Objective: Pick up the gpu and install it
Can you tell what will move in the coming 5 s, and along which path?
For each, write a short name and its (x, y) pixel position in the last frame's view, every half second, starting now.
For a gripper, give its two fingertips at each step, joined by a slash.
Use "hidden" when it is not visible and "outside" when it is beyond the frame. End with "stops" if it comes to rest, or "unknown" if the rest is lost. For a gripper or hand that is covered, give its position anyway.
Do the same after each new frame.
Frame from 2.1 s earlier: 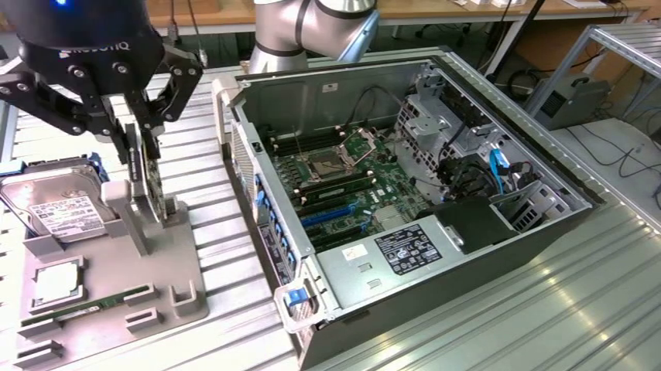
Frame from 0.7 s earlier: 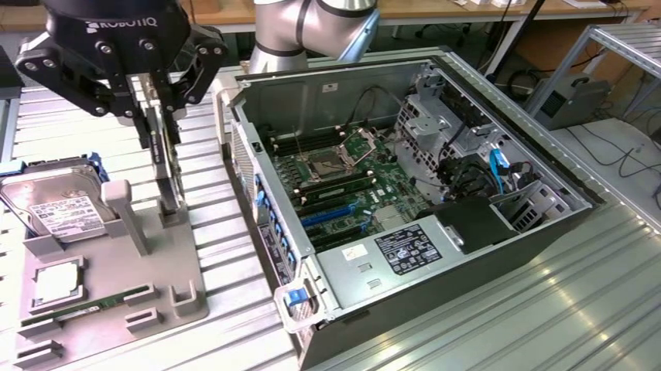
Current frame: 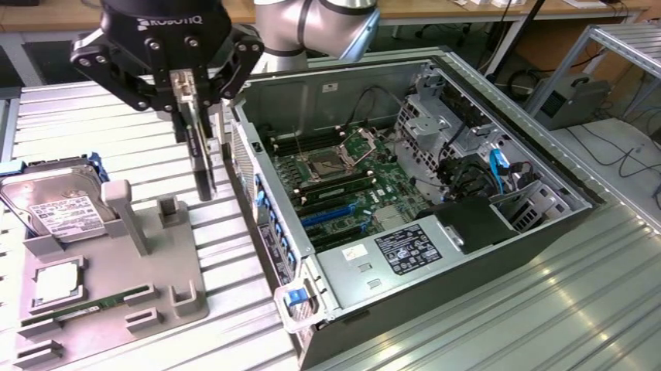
graphics card: (196, 136) (221, 132) (247, 128) (273, 124) (297, 120) (320, 116) (341, 113) (360, 109) (376, 105) (391, 102) (405, 99)
gripper: (206, 132)/(187, 135) (228, 128)/(210, 131) (253, 123)/(236, 126) (278, 119)/(262, 121) (304, 114)/(289, 117) (325, 111)/(311, 113) (346, 107)/(332, 109) (368, 103)/(355, 105) (387, 100)/(375, 102) (406, 97)/(394, 99) (419, 95)/(408, 96)

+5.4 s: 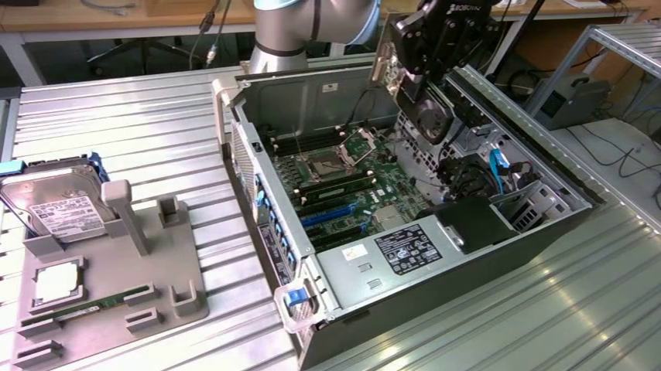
graphics card: (416, 97) (423, 95) (427, 93) (430, 93) (430, 93) (431, 93) (430, 93) (430, 93) (428, 92) stops
gripper: (428, 93)/(417, 95) (436, 92)/(425, 93) (437, 91)/(427, 93) stops

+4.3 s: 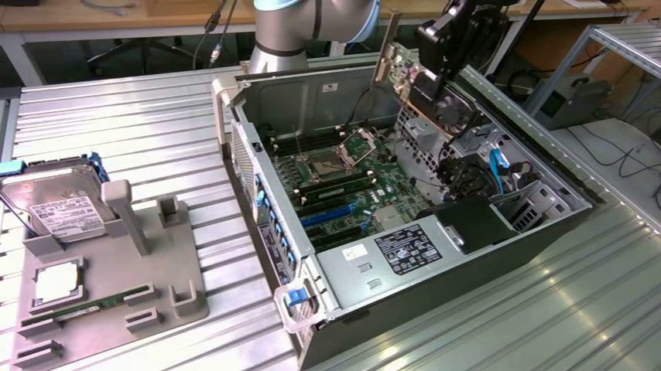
graphics card: (427, 92) (425, 91) (423, 91) (422, 91) (420, 91) (418, 91) (417, 91) stops

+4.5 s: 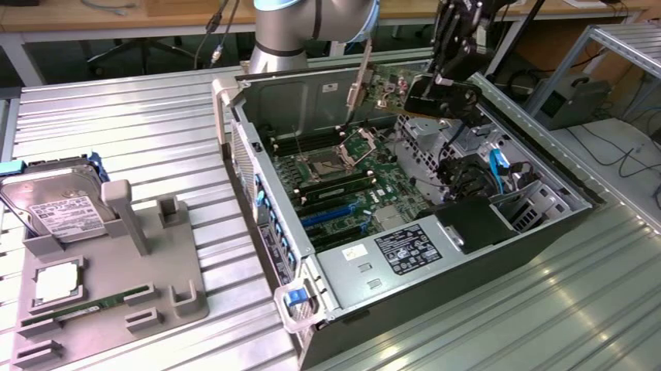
graphics card: (414, 93) (413, 94) (413, 94) (412, 95) (411, 96) (411, 97) (410, 100) (408, 103) (405, 108) (402, 113) (399, 119)
gripper: (430, 87)/(433, 95) (429, 87)/(433, 95) (428, 87)/(433, 95) (427, 87)/(433, 95) (427, 87)/(433, 95) (426, 87)/(433, 95) (424, 91)/(431, 99) (422, 94)/(429, 103) (421, 97)/(427, 106) (418, 103)/(425, 112) (414, 110)/(421, 118)

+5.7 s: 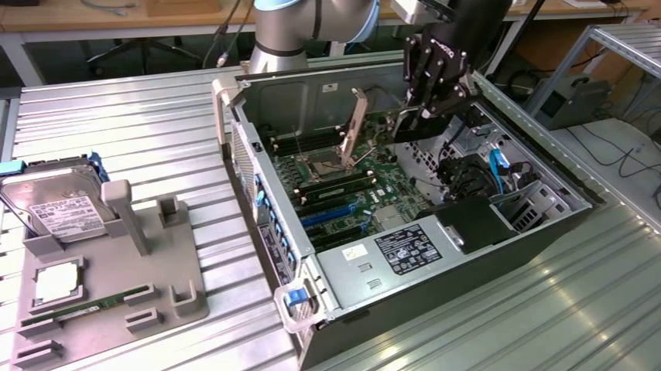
graphics card: (396, 127) (394, 129) (392, 130) (391, 131) (389, 133) (386, 135) (384, 137) (381, 139) (378, 141) (373, 143) (367, 146)
gripper: (411, 118)/(417, 126) (409, 120)/(416, 129) (409, 120)/(416, 129) (407, 121)/(413, 129) (405, 122)/(411, 130) (403, 123)/(409, 131) (401, 126)/(407, 134) (396, 130)/(401, 138) (393, 131)/(399, 139) (390, 131)/(395, 139) (382, 136)/(388, 144)

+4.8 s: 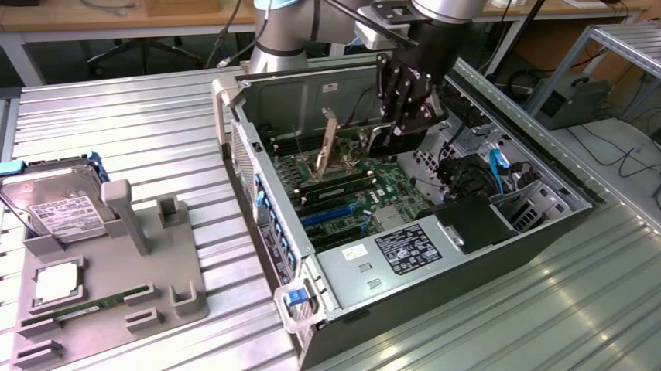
graphics card: (369, 144) (364, 149) (362, 151) (362, 151) (360, 154) (359, 156) (358, 158) (357, 160) (356, 162) stops
gripper: (385, 134)/(390, 142) (379, 139)/(384, 148) (377, 141)/(382, 150) (377, 141)/(382, 150) (377, 141)/(382, 150) (376, 143)/(381, 152) (374, 147)/(379, 155) (373, 148)/(379, 157) (373, 150)/(378, 158) (372, 153)/(377, 161) (370, 156)/(375, 164)

